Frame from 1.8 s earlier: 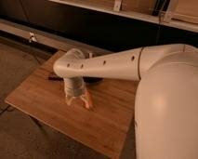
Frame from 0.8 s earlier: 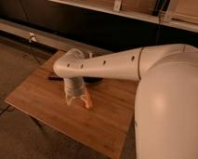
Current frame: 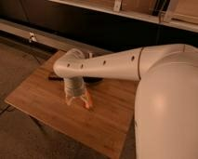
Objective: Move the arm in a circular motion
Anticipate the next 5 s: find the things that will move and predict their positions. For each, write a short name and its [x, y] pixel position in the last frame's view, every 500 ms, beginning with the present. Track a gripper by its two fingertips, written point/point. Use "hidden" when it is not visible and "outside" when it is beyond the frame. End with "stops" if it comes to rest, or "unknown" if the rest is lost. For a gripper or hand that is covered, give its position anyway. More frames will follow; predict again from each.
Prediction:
robot's right gripper: [68, 106]/[88, 104] [68, 106]/[88, 104] [68, 106]/[88, 104] [68, 106]/[88, 104] [68, 106]/[88, 104] [68, 106]/[88, 104] [68, 106]/[88, 104] [68, 106]/[88, 103] [71, 99]/[90, 95] [65, 89]/[83, 83] [52, 93]/[70, 85]

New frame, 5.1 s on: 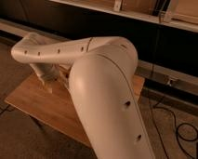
robot's right gripper: [50, 95]/[68, 86] [54, 102]/[73, 93] [76, 94]/[95, 87] [71, 79]/[89, 73] [53, 90]/[70, 81] [55, 102]/[73, 91] [77, 94]/[95, 85] [71, 78]/[86, 70] [51, 90]/[66, 79] [64, 104]/[81, 93] [78, 95]/[96, 86]

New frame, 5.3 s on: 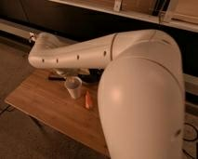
robot's right gripper: [72, 83]/[88, 75] [52, 83]/[68, 73] [48, 102]/[65, 89] [77, 103]/[96, 94] [80, 83]/[97, 76] [53, 90]/[70, 80] [57, 109]/[75, 97] [84, 101]/[103, 94] [73, 88]/[90, 81] [51, 93]/[69, 84] [69, 110]/[87, 100]

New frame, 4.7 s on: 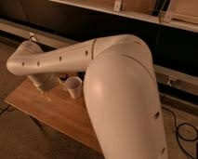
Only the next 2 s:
robot's right gripper: [50, 104]/[67, 92] [83, 108]/[101, 99] [87, 89]/[104, 82] [49, 89]/[65, 81] [39, 104]/[56, 92]

